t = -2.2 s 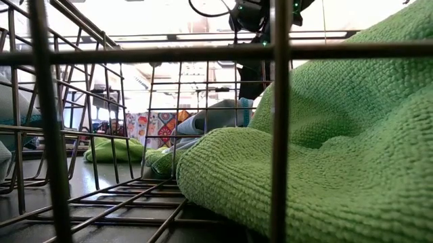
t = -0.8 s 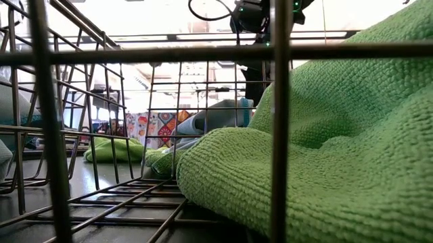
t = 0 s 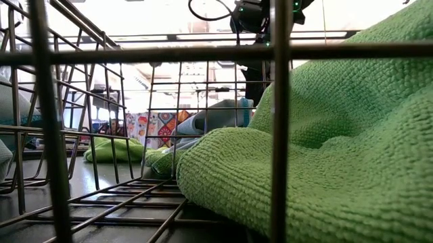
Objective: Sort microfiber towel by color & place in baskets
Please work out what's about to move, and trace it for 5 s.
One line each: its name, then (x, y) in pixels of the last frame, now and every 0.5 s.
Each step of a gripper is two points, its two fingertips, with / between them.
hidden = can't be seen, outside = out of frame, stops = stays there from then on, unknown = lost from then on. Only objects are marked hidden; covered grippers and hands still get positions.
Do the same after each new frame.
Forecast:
left gripper: outside outside outside (47, 29)/(67, 32) (38, 42)/(63, 41) (37, 45)/(62, 43) (37, 45)/(62, 43) (37, 46)/(63, 45) (38, 48)/(63, 47) (42, 61)/(67, 60) (49, 78)/(72, 76)

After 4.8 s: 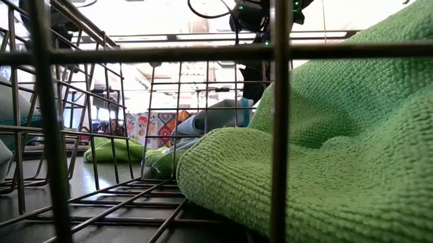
left gripper: (45, 71)/(69, 69) (54, 87)/(77, 86) (62, 98)/(84, 96) (72, 109)/(94, 107) (80, 125)/(102, 123) (92, 133)/(115, 133) (97, 140)/(122, 142) (99, 145)/(123, 146) (104, 145)/(120, 146) (108, 131)/(124, 132) (110, 108)/(134, 108)

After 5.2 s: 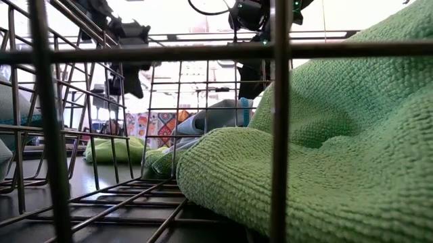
lime green microfiber towel: (116, 150) (116, 150) (116, 151) (115, 151) (114, 151) (113, 151) (112, 151) (111, 149) (112, 140) (124, 110) (130, 64)
left gripper: (110, 99)/(138, 99) (102, 121)/(128, 124) (102, 139)/(127, 143) (105, 144)/(128, 146) (107, 146)/(127, 147) (110, 147)/(126, 148) (114, 147)/(123, 148) (114, 144)/(122, 144) (118, 129)/(125, 130) (123, 82)/(131, 82) (124, 33)/(133, 33)

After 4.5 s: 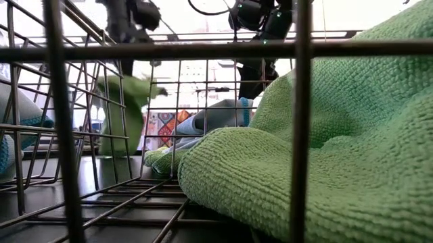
lime green microfiber towel: (124, 110) (130, 64) (143, 24) (129, 9) (100, 20) (139, 27) (177, 34) (180, 51) (160, 74) (139, 97) (135, 101)
left gripper: (123, 82)/(131, 82) (124, 33)/(133, 33) (125, 3)/(134, 4) outside outside outside outside outside outside outside outside

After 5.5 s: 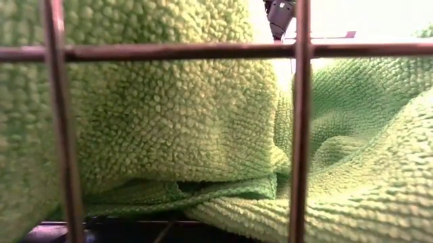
right gripper: (250, 104)/(266, 103) (250, 104)/(266, 103) (250, 106)/(268, 105) (253, 113)/(275, 112) (257, 123)/(281, 123) (257, 134)/(281, 134) (257, 135)/(281, 135) (257, 135)/(281, 135) (259, 136)/(278, 136) (260, 136)/(275, 136) (263, 136)/(272, 136)

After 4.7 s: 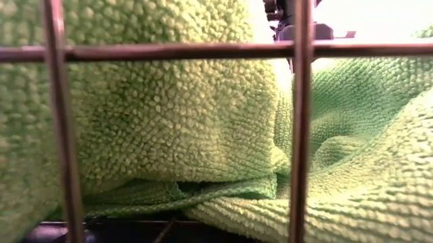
right gripper: (261, 136)/(274, 136) (264, 136)/(271, 136) (264, 136)/(271, 136) (265, 133)/(271, 133) (268, 121)/(275, 121) (272, 110)/(279, 110) (287, 101)/(294, 101) (308, 93)/(315, 93) (319, 92)/(325, 92) stops

